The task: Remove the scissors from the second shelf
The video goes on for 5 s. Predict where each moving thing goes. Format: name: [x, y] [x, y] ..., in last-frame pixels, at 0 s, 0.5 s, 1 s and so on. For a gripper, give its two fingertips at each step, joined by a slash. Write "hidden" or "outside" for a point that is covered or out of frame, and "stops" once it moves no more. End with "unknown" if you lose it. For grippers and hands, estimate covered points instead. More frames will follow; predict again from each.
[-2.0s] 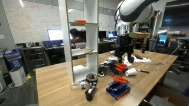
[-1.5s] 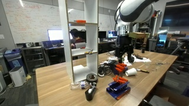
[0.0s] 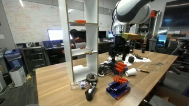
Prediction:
gripper: [123, 60]/[114, 62] [115, 56]/[105, 57] [108, 48]/[98, 48] [100, 46]/[91, 44] [94, 48]/[85, 45] [94, 49]/[86, 47] [94, 51]/[86, 50] [95, 52]/[88, 51] [93, 52]/[90, 52] stops

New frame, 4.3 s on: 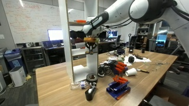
yellow and grey scissors: [90, 52] [90, 52] [92, 55] [95, 63] [97, 71] [99, 78] [100, 84] [100, 87] [103, 99] stops
gripper: [92, 51]/[90, 51] [92, 52]/[91, 51] [95, 53]/[93, 53] [98, 61]/[95, 61] [99, 68]/[97, 68] [101, 76]/[98, 76] [102, 82]/[100, 82] [102, 84]/[100, 84] [105, 84]/[98, 84] [106, 81]/[96, 81] [109, 65]/[98, 66]

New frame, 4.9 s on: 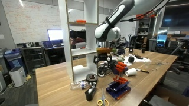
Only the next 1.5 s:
gripper: [108, 67]/[98, 68] [114, 54]/[103, 55] [120, 51]/[111, 52] [125, 53]/[115, 54]

